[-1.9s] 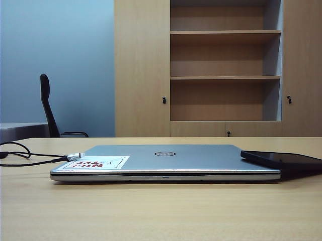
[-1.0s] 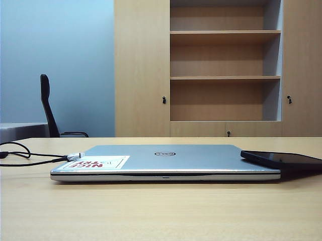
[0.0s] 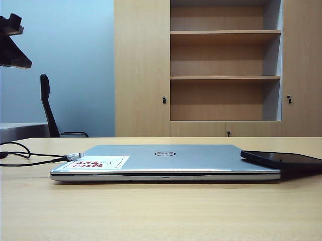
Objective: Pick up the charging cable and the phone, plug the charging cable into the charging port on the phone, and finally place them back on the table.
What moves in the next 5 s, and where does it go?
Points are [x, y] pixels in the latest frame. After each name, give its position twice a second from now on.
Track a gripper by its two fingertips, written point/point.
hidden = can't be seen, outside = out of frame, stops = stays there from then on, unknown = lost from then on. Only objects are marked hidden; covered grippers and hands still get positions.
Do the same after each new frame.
black charging cable with silver plug: [36, 159] [36, 159] [36, 159] [36, 159] [36, 159] [36, 159] [36, 155] [31, 133] [40, 119] [49, 119] [49, 120]
robot's left gripper: [29, 64]/[31, 64] [26, 97]/[28, 98] [47, 123]/[56, 131] [49, 138]/[54, 149] [55, 152]/[59, 164] [60, 160]/[65, 172] [64, 163]/[65, 165] [61, 114]/[64, 114] [87, 83]/[90, 82] [107, 85]/[110, 83] [107, 88]/[109, 86]

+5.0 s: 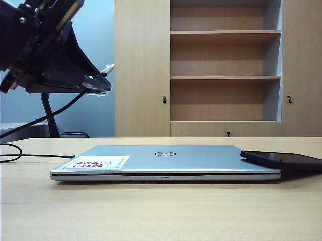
black charging cable with silver plug: [49, 120] [51, 129] stops
black smartphone: [286, 161] [286, 161] [286, 161] [286, 161] [286, 161] [285, 161] [276, 158] [275, 156] [272, 150] [270, 140] [292, 114]
robot's left gripper: [107, 88]/[109, 86] [108, 102]/[111, 100] [110, 99]/[112, 97] stops
robot's right gripper: outside outside [316, 92]/outside [301, 120]/outside [293, 141]/outside [286, 148]/[314, 179] [272, 148]/[295, 178] [276, 151]/[297, 177] [284, 154]/[288, 159] [281, 140]/[284, 142] [299, 96]/[302, 98]

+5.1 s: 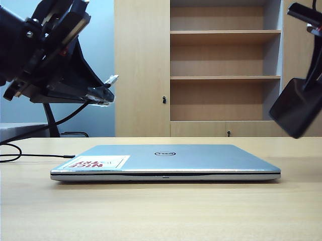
black charging cable with silver plug: [51, 127] [51, 127] [51, 127] [51, 127] [51, 127] [53, 132] [60, 149] [66, 161] [66, 158] [69, 161] [72, 169]
black smartphone: [300, 106] [308, 125] [315, 159] [312, 161] [311, 161] [294, 140] [240, 88] [201, 80] [183, 93] [163, 98] [162, 109]
robot's left gripper: [110, 99]/[112, 97] [110, 99]/[112, 97] [110, 99]/[112, 97] [110, 99]/[112, 97] [110, 99]/[112, 97] [108, 103]/[111, 101] [123, 134]/[126, 132] [134, 143]/[137, 140] [136, 139]/[139, 136] [143, 146]/[146, 143] [152, 150]/[155, 147]
robot's right gripper: [307, 91]/[311, 92] outside outside outside outside outside [226, 87]/[228, 88] [190, 82]/[191, 84] [175, 93]/[176, 95] [156, 90]/[157, 92] [165, 116]/[166, 118]

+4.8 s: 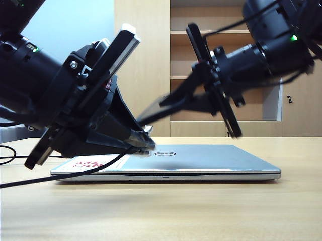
black smartphone: [161, 109] [164, 110] [163, 111] [160, 111] [159, 112] [159, 115] [158, 115] stops
robot's right gripper: [160, 101]/[161, 103] [164, 105]/[165, 108] [164, 106]/[165, 108] [156, 106]/[157, 109] [157, 107]/[158, 109] [158, 112]/[159, 114] [157, 111]/[158, 113] [155, 110]/[157, 112] [152, 108]/[153, 111] [151, 112]/[153, 114] [151, 112]/[152, 114]

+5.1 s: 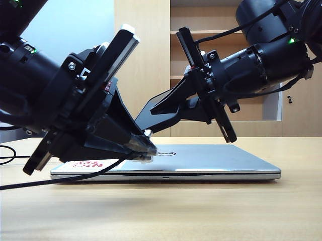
black charging cable with silver plug: [72, 172] [76, 190] [80, 197] [91, 181] [98, 168] [96, 163] stops
black smartphone: [156, 114] [157, 121] [163, 125] [195, 116] [215, 106] [210, 102] stops
robot's left gripper: [152, 153]/[155, 150] [151, 155]/[154, 152] [136, 160]/[173, 122] [152, 93]/[153, 91] [155, 78]/[157, 76] [154, 111]/[168, 97] [161, 111]/[180, 92] [179, 115]/[199, 100] [185, 129]/[206, 115] [190, 125]/[210, 111] [192, 135]/[210, 124]
robot's right gripper: [152, 113]/[153, 115] [152, 115]/[153, 117] [155, 122]/[156, 125] [190, 112]/[192, 114] [211, 105]/[212, 107] [209, 98]/[210, 101] stops

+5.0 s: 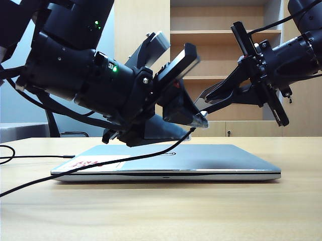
black charging cable with silver plug: [96, 163] [96, 163] [96, 164] [96, 164] [100, 166] [125, 173] [151, 185] [153, 188] [152, 191] [154, 190] [150, 192]
black smartphone: [210, 102] [210, 102] [207, 101] [206, 100] [214, 101] [265, 106] [301, 114] [295, 130] [292, 149] [302, 154] [298, 161]
robot's left gripper: [191, 135]/[210, 123] [201, 124]/[204, 122] [202, 123]/[205, 121] [202, 123]/[205, 121] [191, 124]/[218, 103] [199, 86]/[202, 83] [165, 57]/[167, 55] [158, 60]/[160, 58] [158, 60]/[160, 58] [158, 60]/[160, 58] [149, 55]/[151, 53]
robot's right gripper: [209, 98]/[210, 100] [209, 98]/[210, 100] [206, 97]/[207, 99] [204, 97]/[205, 99] [207, 98]/[208, 101] [259, 106]/[260, 108] [294, 116]/[296, 118] [286, 134]/[287, 136] [282, 154]/[294, 162] [300, 140]/[312, 144] [302, 103]/[303, 104]

